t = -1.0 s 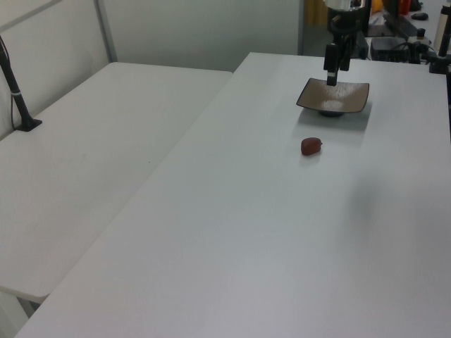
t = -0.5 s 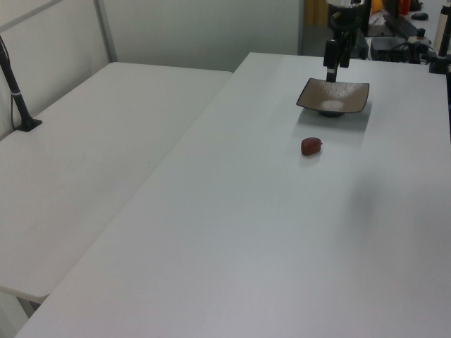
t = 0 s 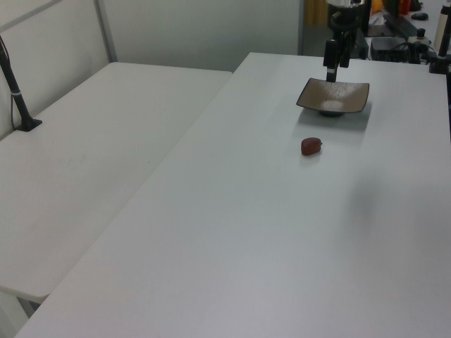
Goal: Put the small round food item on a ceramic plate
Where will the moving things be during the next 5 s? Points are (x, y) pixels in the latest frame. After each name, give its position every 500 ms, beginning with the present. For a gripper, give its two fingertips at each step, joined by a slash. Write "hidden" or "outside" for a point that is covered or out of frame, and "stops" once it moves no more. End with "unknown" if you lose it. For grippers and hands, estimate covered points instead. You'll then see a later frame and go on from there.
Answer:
small reddish-brown fruit: (311, 146) (311, 146) (311, 146) (311, 146) (311, 146) (311, 146) (307, 137) (309, 112) (319, 90) (324, 92) (325, 94)
gripper: (343, 68)/(331, 82) (333, 70)/(329, 85) (318, 88)/(324, 104) (308, 116)/(318, 132) (304, 130)/(316, 148) (308, 145)/(316, 155) (306, 139)/(309, 144) (306, 116)/(308, 120) (318, 91)/(319, 94) (323, 78)/(325, 92) (322, 69)/(324, 88)

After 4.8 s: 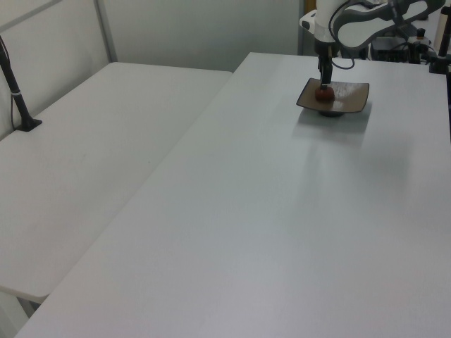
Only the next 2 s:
gripper: (321, 69)/(323, 88) (334, 60)/(334, 75) (351, 45)/(350, 52) (348, 55)/(339, 66) (342, 67)/(330, 80)

